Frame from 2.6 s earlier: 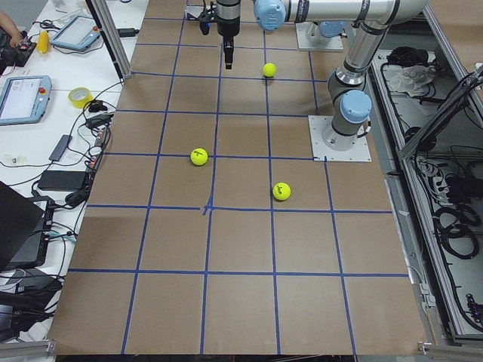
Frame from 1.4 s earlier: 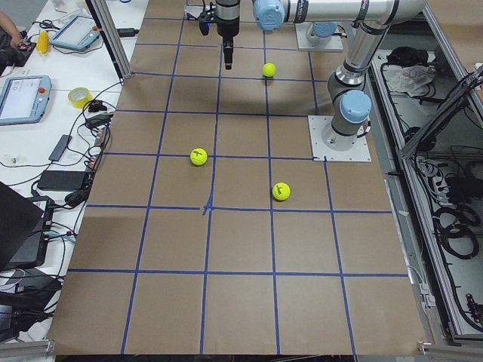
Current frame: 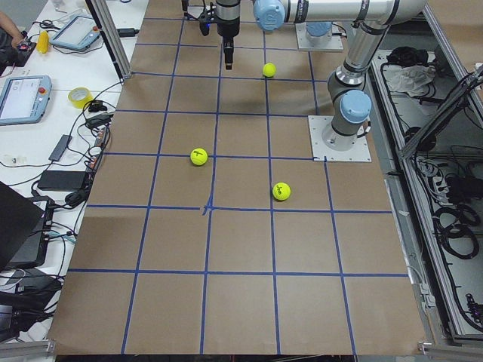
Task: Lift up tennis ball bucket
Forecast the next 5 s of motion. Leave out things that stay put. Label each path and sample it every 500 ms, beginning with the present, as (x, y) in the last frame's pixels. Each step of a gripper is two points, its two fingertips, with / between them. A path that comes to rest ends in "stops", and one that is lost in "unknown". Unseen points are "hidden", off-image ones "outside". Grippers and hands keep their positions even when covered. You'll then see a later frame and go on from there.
clear tennis ball can with white label: (201, 12) (200, 10) (200, 8) (199, 20) (201, 40) (208, 54) (212, 63) (215, 69) stops
robot's left gripper: (229, 70)/(228, 55) (229, 70)/(228, 55) (229, 70)/(228, 55) (229, 70)/(228, 55) (228, 70)/(228, 55) (226, 73)/(226, 57) (226, 73)/(226, 57) (227, 73)/(226, 58) (226, 73)/(226, 57) (223, 80)/(222, 63) (209, 79)/(208, 59)
robot's right gripper: (187, 18)/(188, 10) (190, 21)/(190, 13) (187, 15)/(187, 8) (188, 29)/(183, 21) (201, 55)/(190, 50) (214, 67)/(201, 66) (222, 75)/(208, 75) (224, 79)/(207, 78) (218, 63)/(200, 60) (212, 18)/(197, 13) outside

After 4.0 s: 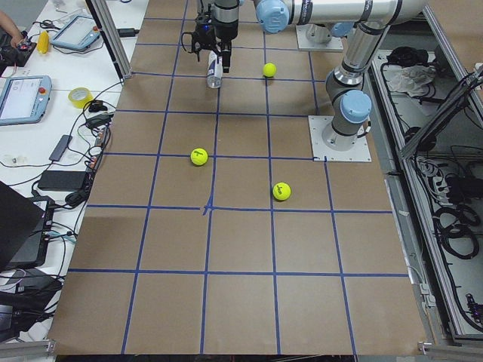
clear tennis ball can with white label: (215, 69) (215, 69) (215, 69) (215, 69) (215, 69) (215, 69) (211, 68) (206, 65) (197, 64) (179, 67) (170, 71)
robot's left gripper: (226, 73)/(226, 57) (223, 80)/(222, 63) (210, 79)/(208, 59) (208, 79)/(206, 59) (214, 82)/(212, 63) (215, 83)/(214, 65) (214, 84)/(213, 66) (213, 77)/(212, 67) (193, 57)/(192, 55) (168, 48)/(168, 47) (167, 59)/(167, 59)
robot's right gripper: (218, 63)/(201, 61) (212, 19)/(197, 13) outside outside outside outside outside stops

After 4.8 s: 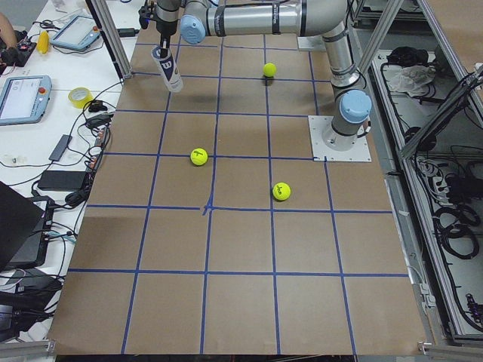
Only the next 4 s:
clear tennis ball can with white label: (168, 69) (174, 72) (181, 75) (187, 78) stops
robot's left gripper: (165, 57)/(165, 56) (174, 62)/(174, 61) (181, 63)/(181, 63) (185, 65)/(185, 65) (185, 65)/(186, 61) (187, 55)/(191, 43) (193, 45)/(197, 33) (208, 54)/(208, 41) (221, 60)/(220, 46)

